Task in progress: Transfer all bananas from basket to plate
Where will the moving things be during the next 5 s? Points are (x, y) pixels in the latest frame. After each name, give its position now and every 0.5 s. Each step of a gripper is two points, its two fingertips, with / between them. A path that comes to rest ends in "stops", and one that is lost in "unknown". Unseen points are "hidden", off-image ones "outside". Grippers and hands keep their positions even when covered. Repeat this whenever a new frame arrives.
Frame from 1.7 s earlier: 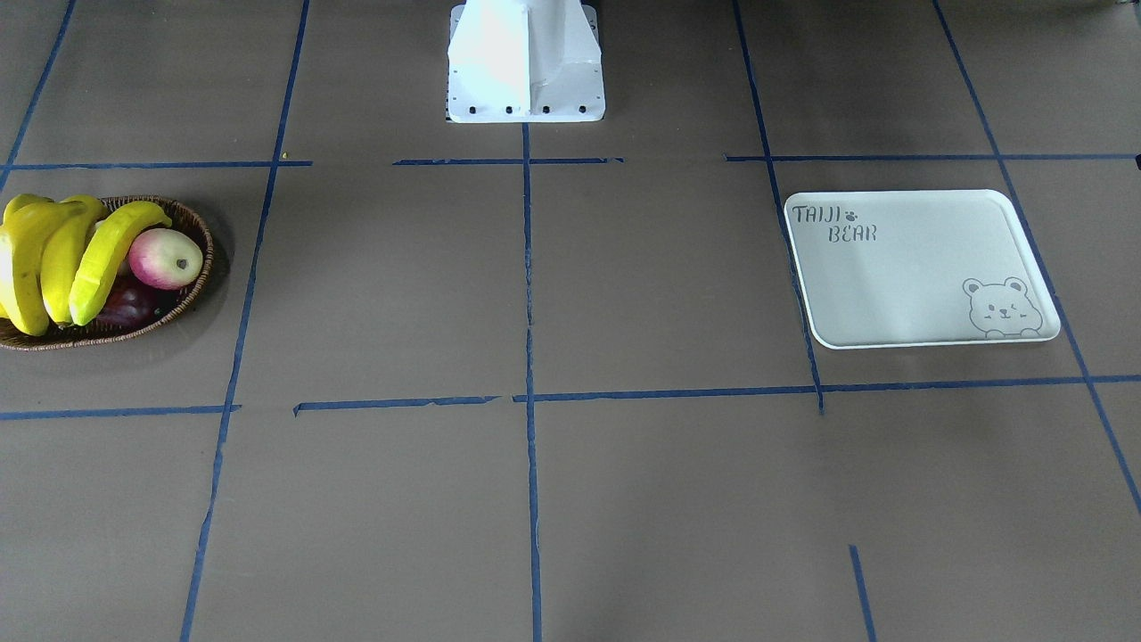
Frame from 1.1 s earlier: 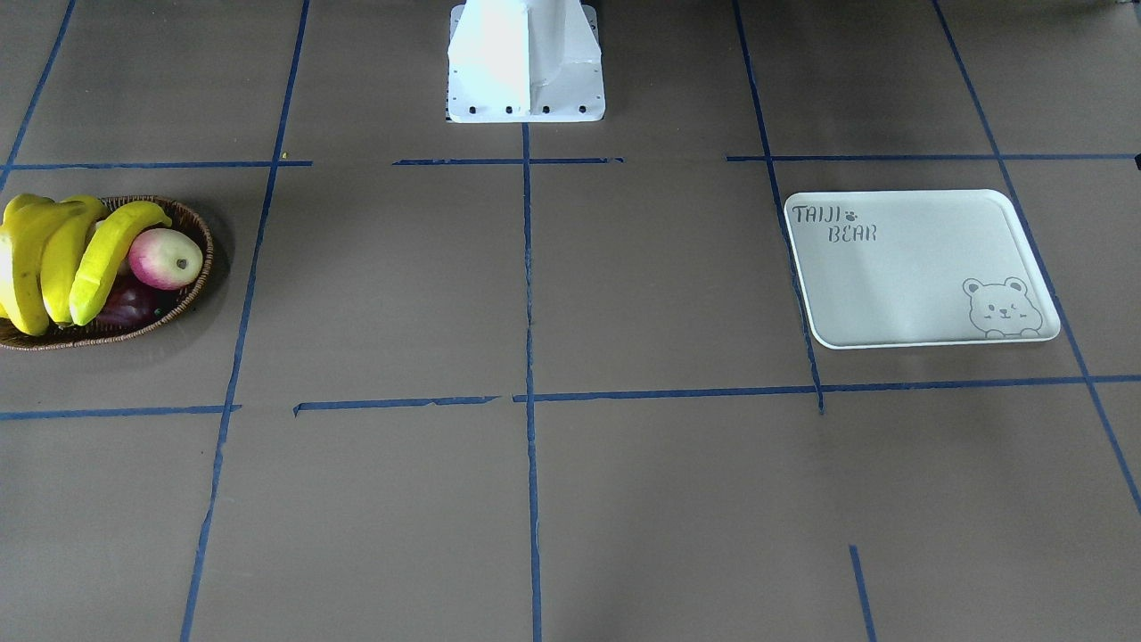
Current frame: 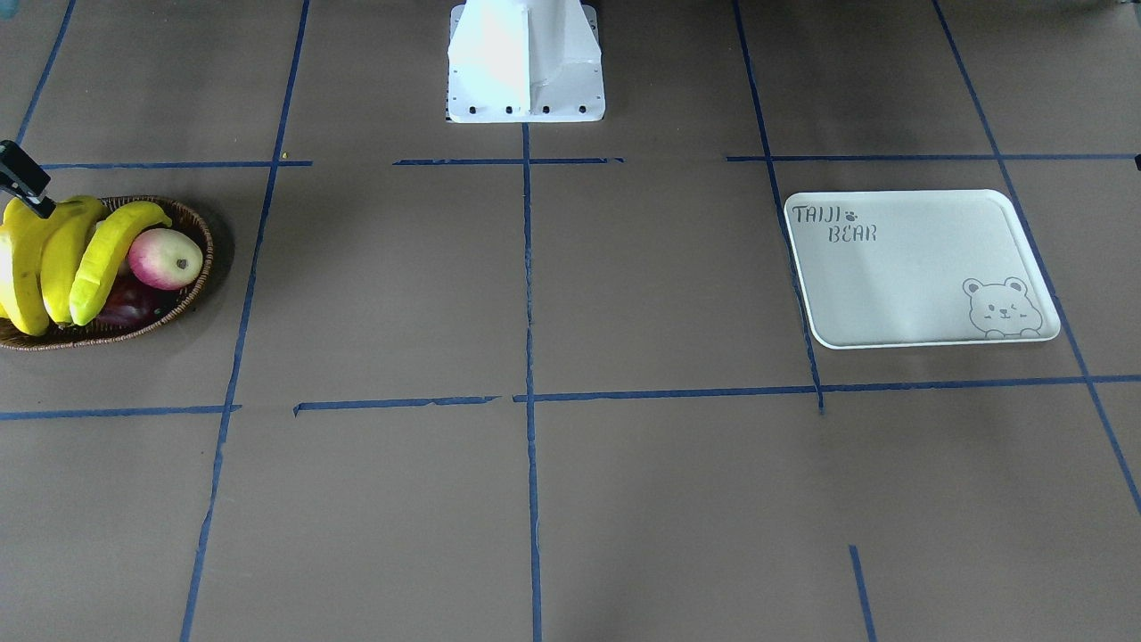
dark yellow banana: (27, 262) (27, 262) (27, 267) (53, 267) (106, 262) (159, 257) (281, 246) (403, 236) (491, 226) (537, 216) (584, 206)
robot's left gripper: outside/(1139, 166) outside/(1139, 166) outside/(1139, 166) outside/(1139, 166) outside/(1138, 167) outside outside/(1121, 203) (1061, 235)/(1009, 223) (903, 230)/(864, 232) (747, 217)/(716, 238) (655, 210)/(627, 240)
robot's right gripper: (48, 213)/outside (63, 236)/(7, 226) (62, 242)/(23, 236) (58, 235)/(27, 231) (68, 208)/(39, 209) (161, 210)/(133, 218) (290, 214)/(264, 224) (431, 196)/(406, 205) (513, 183)/(488, 194) (576, 175)/(553, 187) (607, 159)/(585, 171)

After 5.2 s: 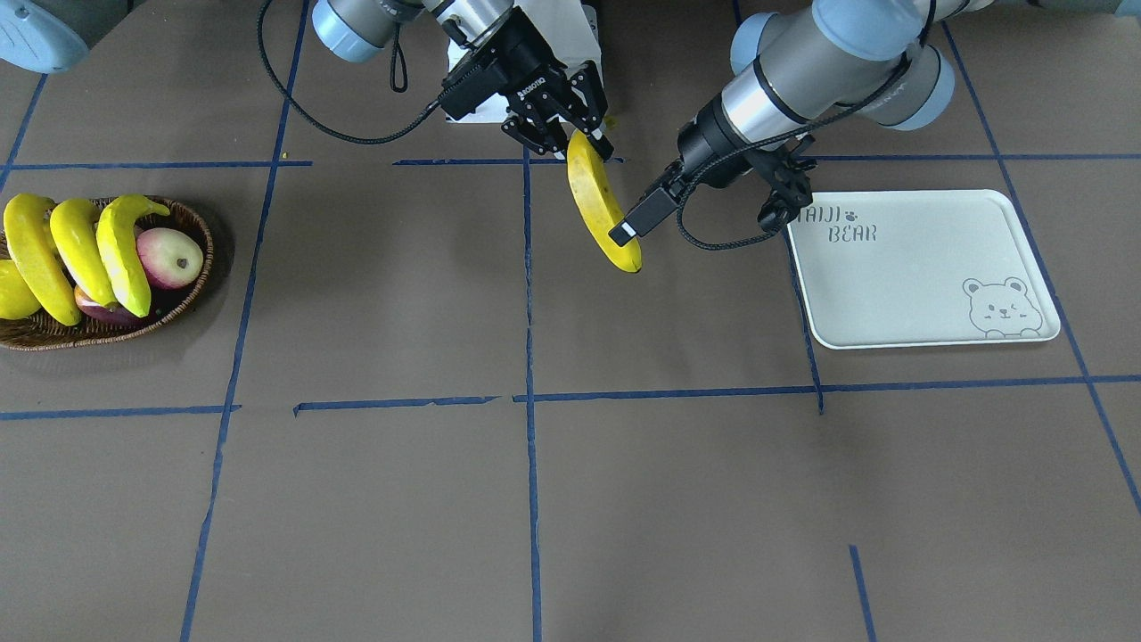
dark yellow banana: (599, 203) (604, 200) (610, 197) (662, 212) (713, 227) (805, 241) (933, 255) (970, 266) (992, 276) stops
robot's left gripper: (642, 208)/(614, 239) (620, 203)/(590, 233) (607, 212)/(591, 228) (612, 219)/(602, 230) (681, 248)/(673, 259) (810, 267)/(801, 277) (931, 276)/(920, 285) (1007, 292)/(992, 303) (1059, 274)/(1022, 293) (1077, 267)/(1036, 278) (1078, 266)/(1036, 276)
robot's right gripper: (611, 155)/(589, 167) (617, 150)/(595, 162) (619, 148)/(595, 161) (624, 133)/(578, 160) (557, 172)/(501, 191) (444, 203)/(379, 209) (397, 194)/(327, 200) (395, 193)/(325, 199) (389, 186)/(319, 193) (310, 161)/(238, 173) (221, 143)/(149, 160)

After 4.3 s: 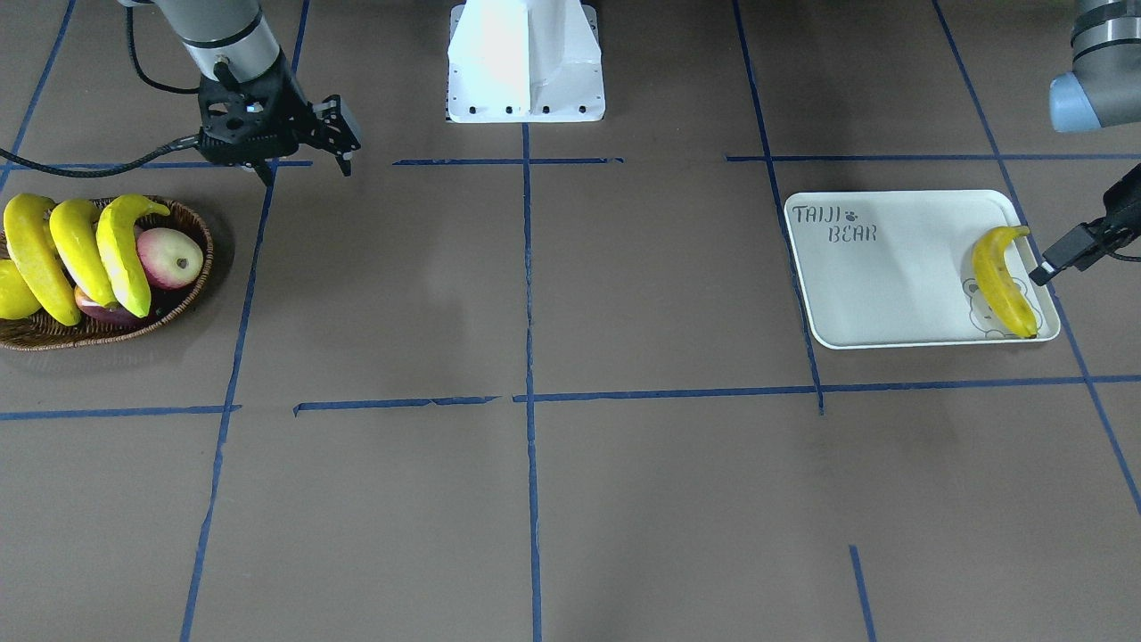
bright yellow banana: (123, 251) (122, 252) (122, 253) (121, 253) (121, 253) (121, 256) (120, 264) (123, 262) (121, 249) (151, 240) (255, 251)
curved yellow banana: (80, 250) (80, 250) (79, 251) (79, 251) (79, 253) (78, 257) (74, 263) (66, 266) stops
robot's left gripper: (1074, 268)/(1034, 282) (1078, 266)/(1036, 276) (1078, 266)/(1036, 276) (1078, 265)/(1035, 275) (1077, 265)/(1035, 275) (1077, 265)/(1035, 275) (1077, 263)/(1035, 273) (1078, 261)/(1035, 270) (1077, 260)/(1035, 268) (1069, 261)/(1026, 260) (1026, 273)/(980, 262)
robot's right gripper: (346, 171)/(275, 181) (247, 144)/(173, 160) (190, 152)/(122, 172) (152, 179)/(92, 198) (150, 199)/(98, 214) (157, 216)/(111, 227) (158, 226)/(121, 235) (154, 230)/(131, 236) (152, 210)/(130, 218) (168, 197)/(145, 207) (289, 206)/(267, 218)

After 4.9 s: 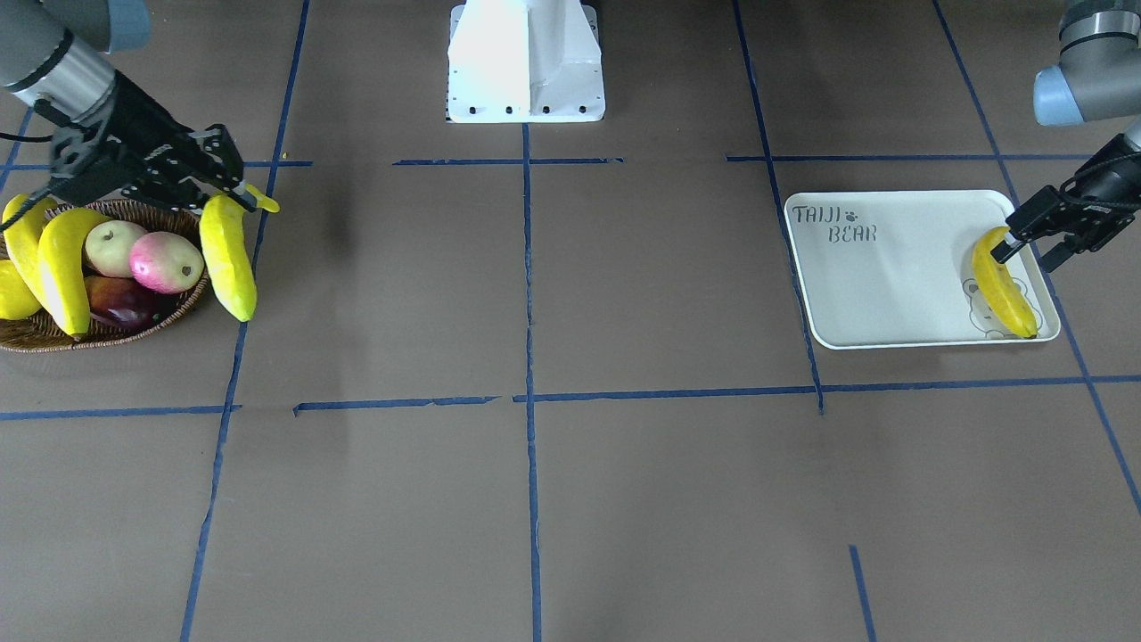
bright yellow banana: (228, 253) (342, 242) (455, 230) (543, 226) (586, 226) (599, 221) (617, 218) (664, 234) (712, 251) (763, 266) (856, 276)
robot's left gripper: (1041, 269)/(997, 260) (953, 282)/(909, 265) (827, 278)/(786, 260) (689, 243)/(645, 215) (634, 225)/(587, 196) (614, 222)/(570, 195) (595, 214)/(576, 204) (601, 217)/(583, 208) (650, 237)/(633, 232) (750, 277)/(734, 278) (860, 290)/(845, 295)
robot's right gripper: (251, 207)/(229, 219) (387, 205)/(365, 217) (487, 189)/(465, 202) (562, 185)/(540, 197) (613, 185)/(591, 197) (626, 177)/(603, 189) (629, 173)/(605, 186) (637, 153)/(585, 182) (570, 143)/(508, 169) (468, 176)/(403, 191) (356, 196)/(289, 211)

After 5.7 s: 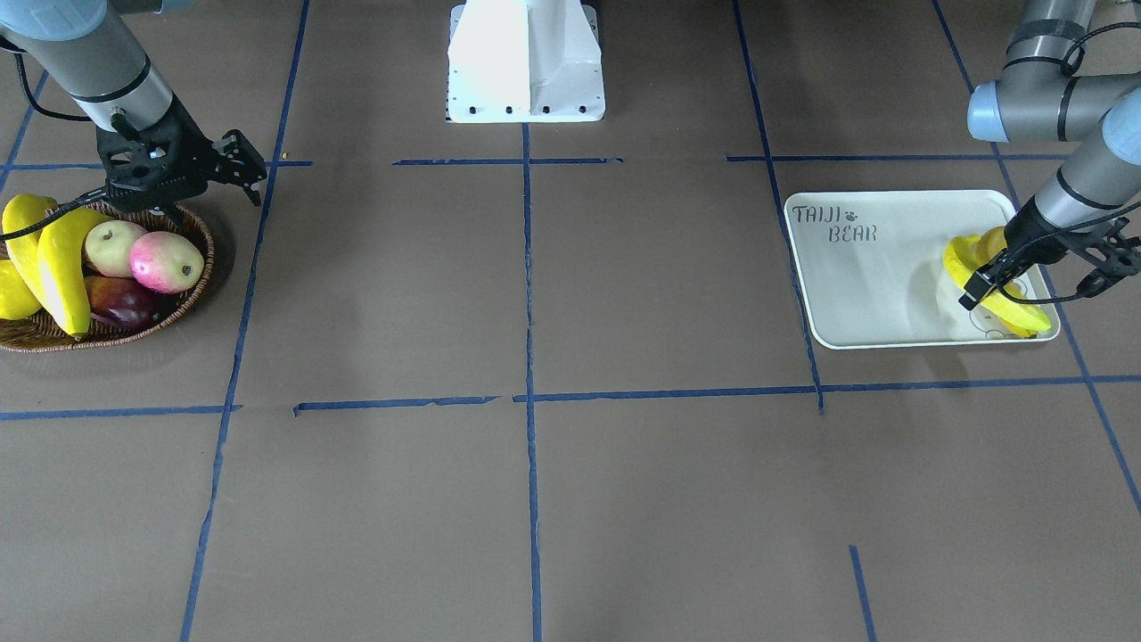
bright yellow banana: (989, 291) (982, 290) (974, 290) stops
robot's left gripper: (978, 296)/(963, 305) (988, 293)/(964, 305) (987, 266)/(942, 277) (976, 259)/(930, 265) stops
robot's right gripper: (256, 202)/(185, 221) (255, 202)/(184, 221) (238, 198)/(167, 217) (133, 182)/(57, 203) (51, 187)/outside (46, 211)/outside (43, 217)/outside (43, 220)/outside (54, 221)/(13, 236) (54, 224)/(25, 234) (30, 220)/(2, 230)

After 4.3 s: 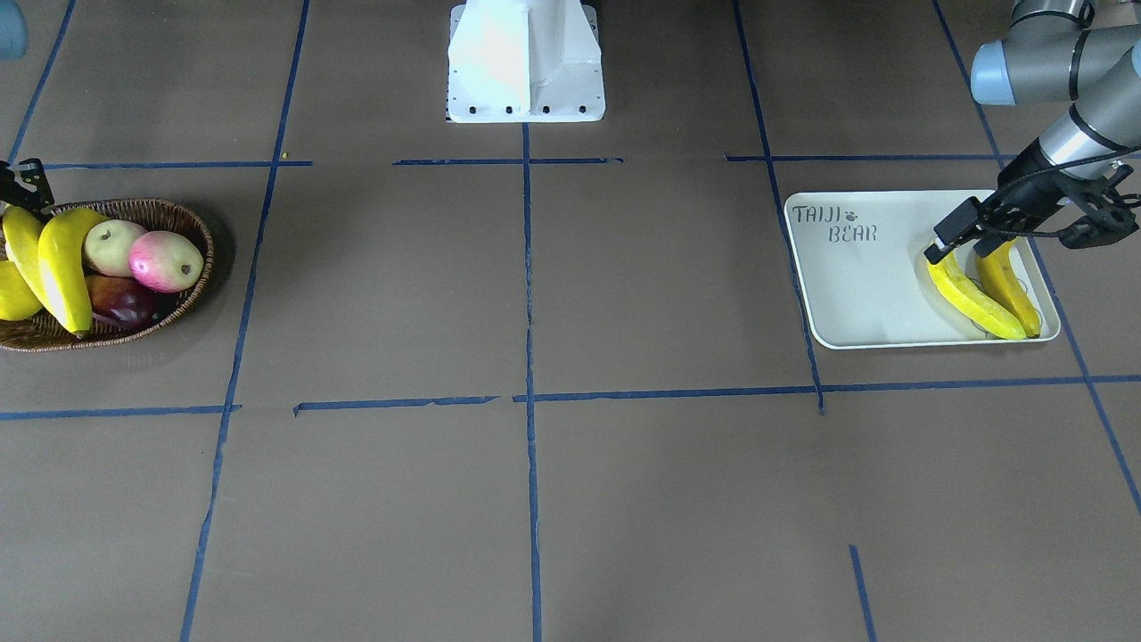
long yellow banana: (32, 264) (19, 270) (5, 277) (61, 273) (137, 267) (272, 251) (420, 233) (530, 217) (553, 202) (570, 191) (575, 185)
robot's left gripper: (975, 255)/(929, 260) (975, 254)/(929, 260) (973, 254)/(927, 259) (966, 256)/(920, 256) (919, 263)/(871, 255) (845, 256)/(801, 245) (709, 219)/(667, 212) (650, 197)/(610, 199) (620, 194)/(581, 198) (603, 195)/(564, 201) (592, 197)/(556, 202)
robot's right gripper: (56, 223)/(22, 235) (46, 222)/(19, 232) (4, 216)/outside (22, 220)/outside (128, 219)/(103, 234) (298, 213)/(275, 228) (461, 185)/(438, 199) (549, 173)/(526, 185) (577, 157)/(554, 169) (587, 145)/(565, 157) (590, 140)/(568, 152)

